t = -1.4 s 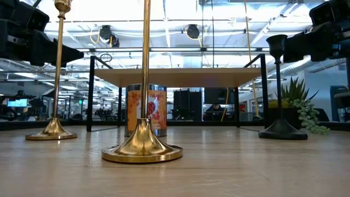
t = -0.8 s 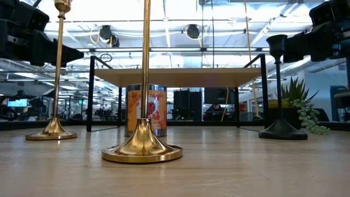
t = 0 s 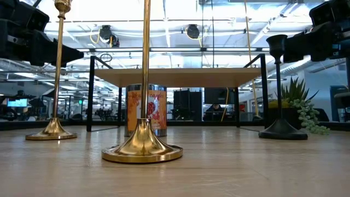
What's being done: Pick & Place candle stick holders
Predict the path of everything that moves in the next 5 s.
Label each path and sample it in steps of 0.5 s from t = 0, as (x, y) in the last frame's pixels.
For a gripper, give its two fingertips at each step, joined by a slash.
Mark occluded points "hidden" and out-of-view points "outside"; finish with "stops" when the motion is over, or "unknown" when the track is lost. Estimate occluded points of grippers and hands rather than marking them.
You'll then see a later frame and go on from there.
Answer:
robot's left gripper: (83, 56)/(79, 54) (83, 56)/(79, 54) (83, 55)/(79, 54) (83, 56)/(79, 54) (83, 58)/(79, 54) (85, 57)/(80, 52) (87, 47)/(81, 39) (86, 15)/(78, 6) (62, 19)/(46, 5) (2, 49)/outside outside
robot's right gripper: (280, 45)/(275, 47) (280, 45)/(275, 47) (280, 45)/(275, 47) (280, 45)/(275, 47) (280, 45)/(275, 47) (279, 37)/(274, 39) (279, 10)/(273, 15) (273, 8)/(263, 18) (273, 10)/(263, 21) (281, 1)/(268, 13) (280, 3)/(267, 14)

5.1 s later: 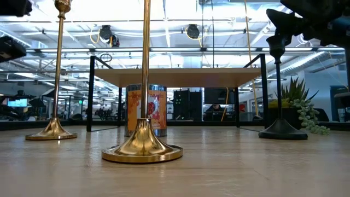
silver candle jar with orange label: hidden hidden (9, 1) (24, 14) (50, 35) (75, 47) (100, 42) (119, 46) (130, 58) (127, 62) (126, 62)
robot's left gripper: outside outside outside (17, 9)/(17, 9) (60, 30)/(60, 30) (81, 35)/(81, 35) (97, 29)/(97, 29) (128, 19)/(128, 19) (129, 51)/(129, 51) (120, 61)/(120, 61) (128, 57)/(131, 56)
robot's right gripper: (280, 3)/(267, 14) (279, 5)/(267, 15) (279, 7)/(266, 16) (278, 8)/(266, 16) (277, 10)/(265, 18) stops

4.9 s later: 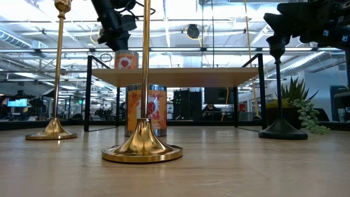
silver candle jar with orange label: (146, 111) (146, 111) (146, 111) (146, 111) (146, 111) (147, 110) (152, 109) (157, 107) (163, 63) (173, 43) (176, 44)
robot's left gripper: (125, 59)/(128, 58) (129, 31)/(131, 30) outside outside stops
robot's right gripper: (276, 11)/(265, 18) (269, 3)/(258, 12) outside (187, 24)/(180, 31) (172, 46)/(165, 51) (166, 79)/(160, 80) (168, 89)/(163, 87) (169, 82)/(169, 82) (178, 35)/(177, 35) (186, 3)/(185, 3) (185, 27)/(185, 27)

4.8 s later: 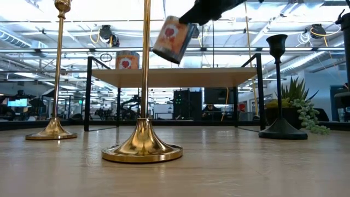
silver candle jar with orange label: (174, 40) (179, 49) (183, 59) (183, 59) (184, 60) (185, 61) (181, 61) (177, 61) stops
robot's right gripper: (182, 19)/(182, 19) (189, 37)/(189, 37) (188, 45)/(188, 45) (186, 43)/(186, 43) (188, 32)/(188, 34) (200, 55)/(203, 56) (194, 54)/(196, 56) (190, 53)/(193, 55) (202, 28)/(201, 33) outside/(261, 11) outside/(336, 16)

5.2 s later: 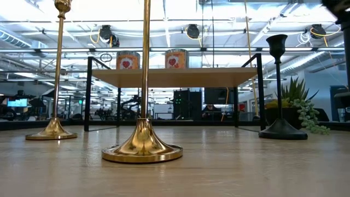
silver candle jar: hidden hidden hidden hidden hidden hidden (214, 12) (218, 53) (223, 60) stops
robot's left gripper: outside outside outside outside outside outside (116, 4)/(117, 0) (119, 8)/(120, 5) (119, 8)/(120, 5) (118, 8)/(119, 5) outside
robot's right gripper: outside outside outside outside outside outside outside (222, 44)/(222, 44) (221, 49)/(221, 49) (216, 47)/(216, 48) (214, 20)/(213, 23)

